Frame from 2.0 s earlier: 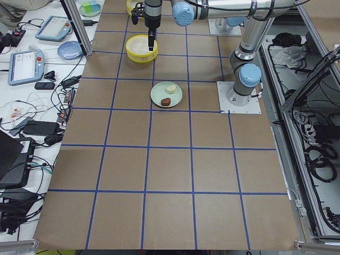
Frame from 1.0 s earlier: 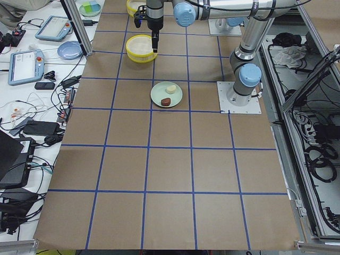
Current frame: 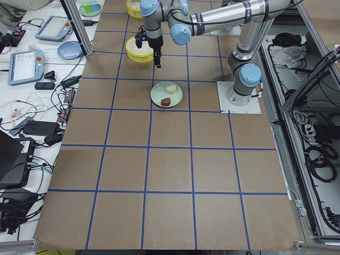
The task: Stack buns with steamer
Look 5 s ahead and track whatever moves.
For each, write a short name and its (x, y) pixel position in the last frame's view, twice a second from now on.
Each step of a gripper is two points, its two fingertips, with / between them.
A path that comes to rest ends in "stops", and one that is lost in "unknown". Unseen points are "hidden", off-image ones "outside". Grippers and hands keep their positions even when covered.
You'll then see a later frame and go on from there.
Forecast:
pale yellow bun: (171, 89) (171, 89) (171, 89) (171, 89) (171, 89) (159, 82) (143, 72) hidden hidden hidden hidden
robot's left gripper: (159, 69)/(160, 58) (161, 77)/(159, 66) (167, 86)/(163, 76) (171, 93)/(167, 84) (173, 93)/(170, 87) (167, 91)/(166, 90) (147, 80)/(147, 79) (131, 57)/(130, 56) (132, 45)/(131, 44) (138, 48)/(137, 47) (140, 49)/(133, 39)
robot's right gripper: (157, 0)/outside (157, 0)/outside (157, 0)/outside outside outside outside outside outside (142, 2)/outside outside outside

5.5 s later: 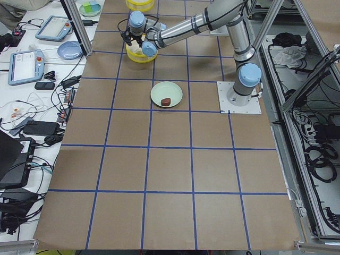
brown bun: (166, 101) (166, 101) (166, 101) (166, 101) (166, 101) (166, 101) (166, 101) (163, 99) (155, 92) (147, 84) (140, 58)
yellow steamer tier: (140, 1) (138, 3) (136, 11) (137, 24) (139, 38) (140, 39) stops
robot's left gripper: (140, 47)/(132, 36) (134, 54)/(128, 42) (137, 72)/(136, 61) (150, 90)/(152, 80) (161, 104)/(162, 93) (164, 105)/(162, 94) (168, 104)/(164, 95) (169, 103)/(167, 97) (164, 100)/(164, 99) (149, 83)/(149, 82) (134, 52)/(133, 51)
robot's right gripper: outside outside (139, 5)/(139, 5) (143, 24)/(143, 23) (144, 30)/(145, 29) (145, 31)/(145, 30) (146, 32)/(146, 31) (146, 32)/(146, 31) (146, 31)/(146, 30) (142, 26)/(145, 21) (149, 7)/(151, 1)

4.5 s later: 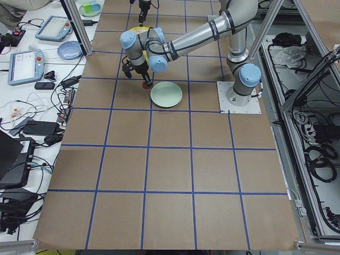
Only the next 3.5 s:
brown bun: (147, 84) (141, 58) (136, 40) hidden hidden hidden hidden (146, 42)
robot's left gripper: (150, 84)/(149, 82) (134, 53)/(133, 52) (133, 40)/(132, 39) (141, 37)/(140, 36) (145, 39)/(139, 34) (144, 40)/(135, 30) (138, 53)/(133, 42) (144, 59)/(142, 49)
robot's right gripper: (142, 27)/(145, 22) (149, 7)/(151, 1) outside outside outside stops

